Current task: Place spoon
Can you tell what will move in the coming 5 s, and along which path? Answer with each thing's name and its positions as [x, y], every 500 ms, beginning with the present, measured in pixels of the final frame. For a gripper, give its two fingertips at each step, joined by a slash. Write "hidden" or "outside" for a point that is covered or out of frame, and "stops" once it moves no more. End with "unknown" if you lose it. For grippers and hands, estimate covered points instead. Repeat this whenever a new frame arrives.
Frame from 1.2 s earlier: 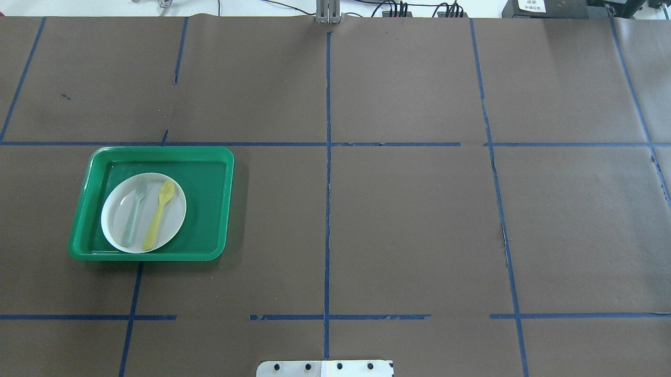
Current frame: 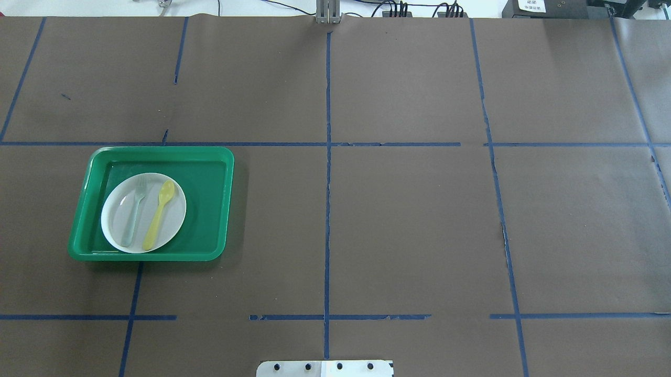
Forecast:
yellow plastic spoon: [159, 214] [159, 214] [159, 214] [159, 214] [159, 214] [159, 214] [159, 214] [158, 213] [156, 213] [154, 212] [170, 202]
robot's left gripper: outside outside [55, 150]/[91, 152] [112, 173]/[145, 178] [132, 194]/[162, 199] [137, 203]/[165, 209] [140, 206]/[163, 210] [147, 208]/[156, 210] [145, 209]/[156, 211] [148, 209]/[153, 210] [164, 200]/[170, 201]

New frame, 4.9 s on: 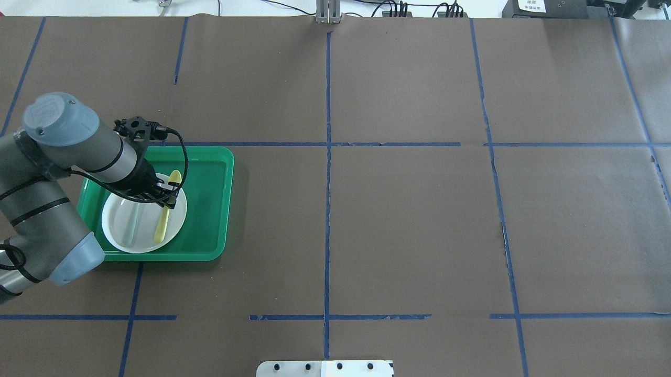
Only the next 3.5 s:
yellow plastic spoon: [168, 204] [184, 192] [201, 190] [206, 193] stops
robot's left gripper: [161, 203]/[167, 204] [186, 186]/[192, 186] [194, 187]/[200, 186] [179, 175]/[202, 174] [78, 118]/[113, 119] outside outside outside

